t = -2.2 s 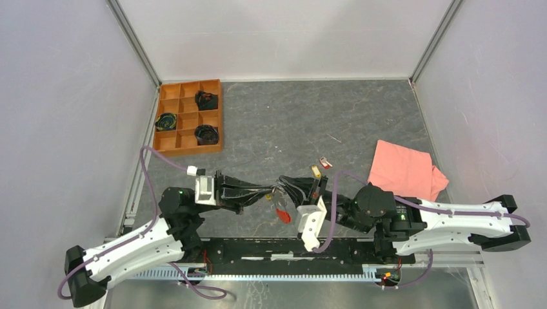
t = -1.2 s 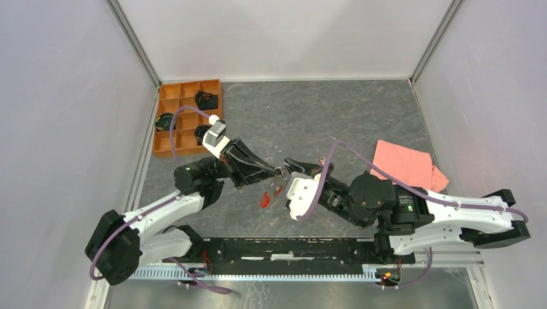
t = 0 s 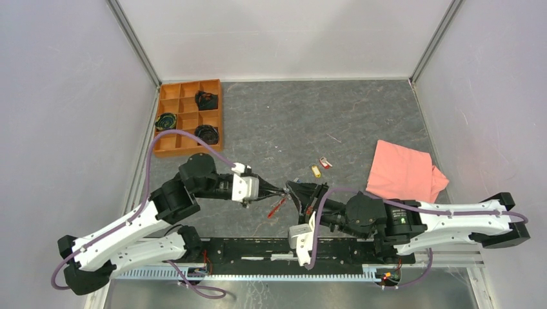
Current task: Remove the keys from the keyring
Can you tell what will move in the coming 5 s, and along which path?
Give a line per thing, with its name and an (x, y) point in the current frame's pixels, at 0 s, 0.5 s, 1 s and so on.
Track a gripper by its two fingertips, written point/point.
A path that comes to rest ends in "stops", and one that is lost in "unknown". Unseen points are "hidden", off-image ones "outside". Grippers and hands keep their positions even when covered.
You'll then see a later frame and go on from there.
keyring bunch with red-handled metal holder and tagged keys: (279, 203) (282, 201) (278, 199) (279, 200) (277, 207) (275, 213) (276, 214) (273, 217) (264, 214) (254, 207) (255, 206)
robot's left gripper: (287, 193)/(287, 193) (283, 190)/(283, 190) (279, 188)/(279, 188) (278, 187)/(278, 187) (279, 189)/(279, 189) (270, 200)/(270, 200) (268, 200)/(268, 200) (274, 202)/(274, 202) (272, 196)/(272, 196) (262, 190)/(262, 190) (258, 188)/(258, 188)
robot's right gripper: (286, 183)/(286, 183) (288, 195)/(288, 195) (287, 194)/(287, 194) (288, 191)/(288, 191) (286, 192)/(286, 192) (280, 193)/(280, 193) (277, 188)/(277, 188) (276, 196)/(276, 196) (270, 201)/(270, 201) (262, 197)/(262, 197) (263, 194)/(263, 194)

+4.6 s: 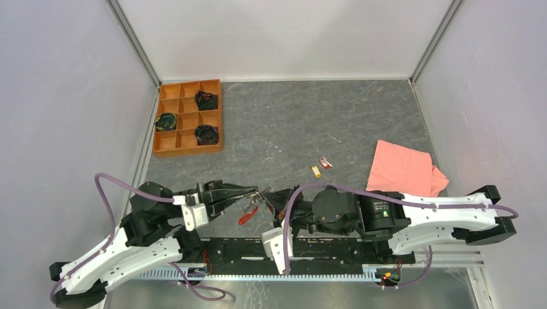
keyring bunch with red-handled metal holder and tagged keys: (252, 207) (255, 206) (256, 203) (255, 197) (255, 192) (257, 190) (262, 191) (266, 202) (270, 208) (275, 215) (286, 224)
robot's left gripper: (259, 189)/(259, 189) (258, 188)/(258, 188) (259, 185)/(259, 185) (261, 176)/(261, 176) (264, 170)/(264, 170) (263, 169)/(263, 169) (260, 170)/(260, 170) (242, 158)/(245, 168) (249, 153)/(255, 165) (264, 163)/(267, 173) (276, 183)/(277, 194)
robot's right gripper: (262, 195)/(262, 195) (263, 194)/(263, 194) (264, 193)/(264, 193) (265, 189)/(265, 189) (267, 185)/(267, 185) (272, 180)/(272, 180) (273, 178)/(273, 178) (274, 178)/(274, 178) (277, 180)/(277, 180) (278, 194)/(278, 194) (283, 201)/(283, 201)

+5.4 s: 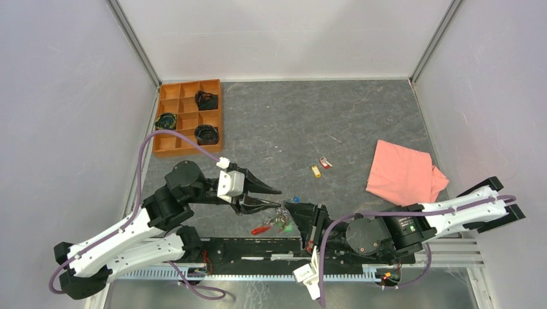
keyring bunch with red-handled metal holder and tagged keys: (275, 221) (280, 224) (288, 225) (288, 225) (288, 224) (287, 224) (286, 224) (284, 224) (282, 223) (280, 220) (277, 217)
robot's left gripper: (282, 194)/(282, 204) (284, 200)/(283, 210) (285, 203)/(284, 212) (283, 203)/(282, 213) (282, 204)/(280, 214) (282, 204)/(280, 213) (280, 205)/(279, 215) (280, 205)/(278, 214) (280, 206)/(280, 211) (281, 207)/(281, 208) (275, 203)/(275, 203)

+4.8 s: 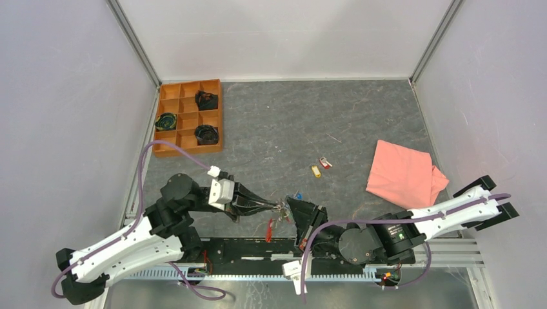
keyring bunch with red-handled metal holder and tagged keys: (279, 218) (274, 216) (282, 218) (278, 215) (274, 211) (275, 208) (279, 206) (282, 205) stops
robot's left gripper: (278, 205)/(278, 205) (274, 201)/(274, 201) (270, 198)/(271, 200) (273, 190)/(274, 197) (263, 178)/(265, 199) (270, 162)/(278, 169) (273, 191)/(275, 193) (282, 199)/(284, 201) (282, 200)/(285, 204) (288, 202)/(290, 209) (291, 201)/(293, 207)
robot's right gripper: (285, 199)/(285, 199) (287, 202)/(287, 202) (286, 198)/(286, 198) (285, 199)/(285, 199) (283, 200)/(283, 200) (286, 185)/(286, 185) (289, 205)/(289, 205) (289, 202)/(289, 202) stops

